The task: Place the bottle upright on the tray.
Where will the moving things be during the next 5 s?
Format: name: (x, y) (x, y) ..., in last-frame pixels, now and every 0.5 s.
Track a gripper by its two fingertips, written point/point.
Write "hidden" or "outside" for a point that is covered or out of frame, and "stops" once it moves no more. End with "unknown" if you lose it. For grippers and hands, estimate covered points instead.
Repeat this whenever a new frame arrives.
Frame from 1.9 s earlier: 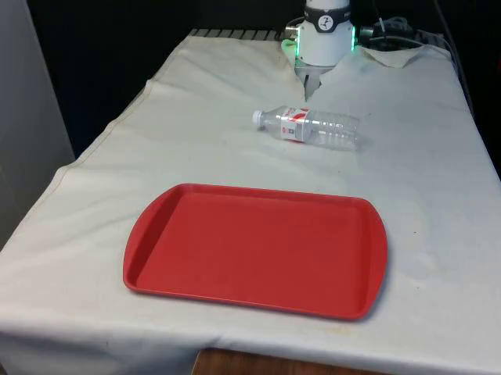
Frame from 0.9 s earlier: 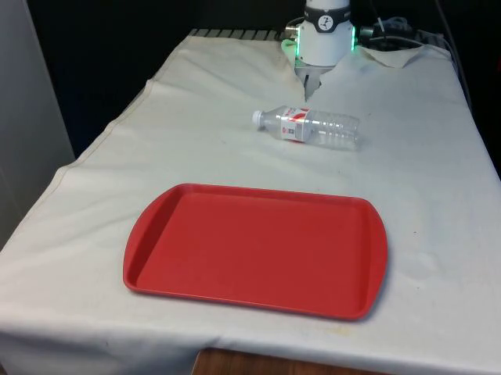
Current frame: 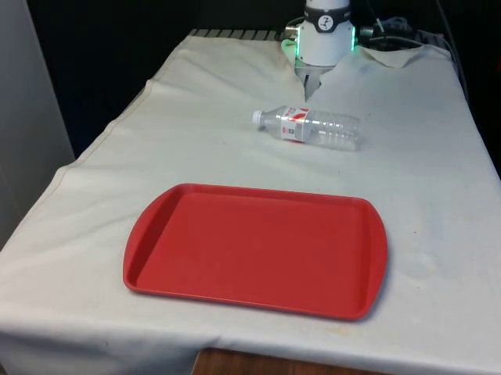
black robot gripper: outside (302, 9)/(358, 9) (301, 33)/(356, 33) (302, 46)/(355, 45) (301, 56)/(353, 55) (298, 60)/(349, 61) (295, 61)/(345, 62) (292, 62)/(341, 64) (291, 65)/(338, 69) (291, 66)/(335, 71) (291, 66)/(334, 72)

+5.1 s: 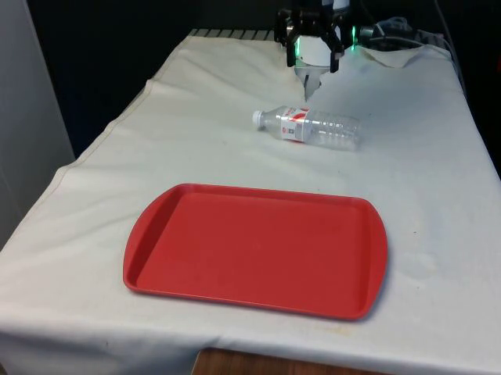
black robot gripper: (291, 66)/(334, 72) (292, 66)/(333, 72) (293, 65)/(331, 73) (293, 65)/(330, 74) (294, 67)/(328, 77) (294, 69)/(325, 81) (296, 70)/(324, 83) (297, 70)/(323, 84) (300, 72)/(321, 87) (303, 75)/(322, 90) (306, 78)/(322, 94)

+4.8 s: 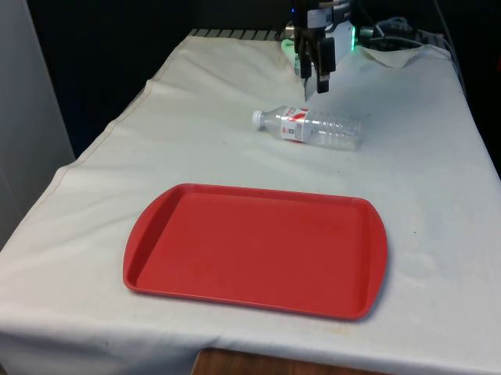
black robot gripper: (306, 77)/(323, 92) (307, 80)/(320, 96) (308, 81)/(318, 98) (310, 82)/(317, 99) (313, 84)/(316, 100) (315, 84)/(315, 100) (318, 84)/(315, 101) (320, 85)/(314, 101) (322, 85)/(312, 102) (322, 88)/(310, 105) (320, 91)/(305, 109)

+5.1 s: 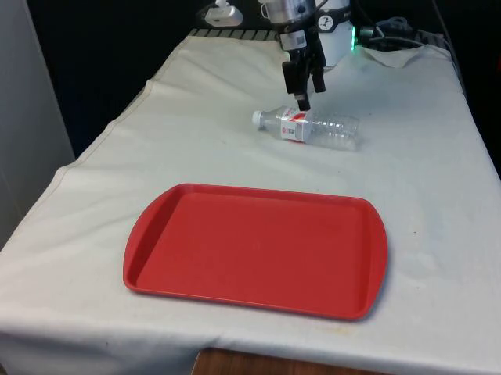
black robot gripper: (320, 91)/(305, 109) (317, 93)/(299, 111) (314, 95)/(295, 113) (312, 96)/(291, 113) (311, 94)/(289, 111) (310, 92)/(289, 109) (312, 91)/(290, 109) (310, 95)/(291, 112) (303, 104)/(285, 122) stops

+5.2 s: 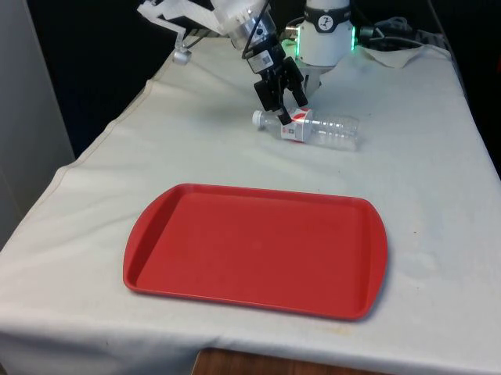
clear plastic water bottle: (308, 128) (308, 128) (308, 128) (308, 128) (308, 128) (308, 128) (308, 128) (308, 123) (308, 118) (306, 110) (304, 103)
black robot gripper: (303, 105)/(287, 123) (302, 107)/(286, 127) (299, 111)/(283, 131) (300, 112)/(284, 133) (300, 113)/(284, 134) (301, 116)/(287, 136) (302, 118)/(290, 138) (301, 120)/(294, 130) (301, 115)/(295, 125) (299, 106)/(293, 117) (296, 100)/(289, 110)

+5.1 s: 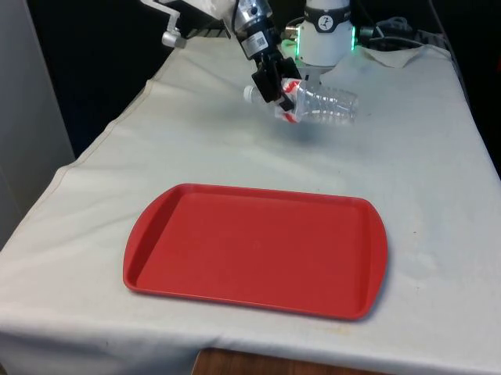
clear plastic water bottle: (304, 102) (299, 98) (295, 95) (291, 90) (287, 87) (286, 89) (287, 94) (287, 97) (284, 99) (282, 102) (280, 106)
black robot gripper: (295, 98)/(289, 109) (291, 94)/(284, 104) (286, 89)/(279, 99) (281, 84)/(274, 95) (276, 80)/(268, 92) (276, 82)/(268, 94) (277, 86)/(269, 98) (277, 88)/(270, 102) (274, 90)/(267, 103) (272, 93)/(265, 106) (271, 97)/(265, 111)

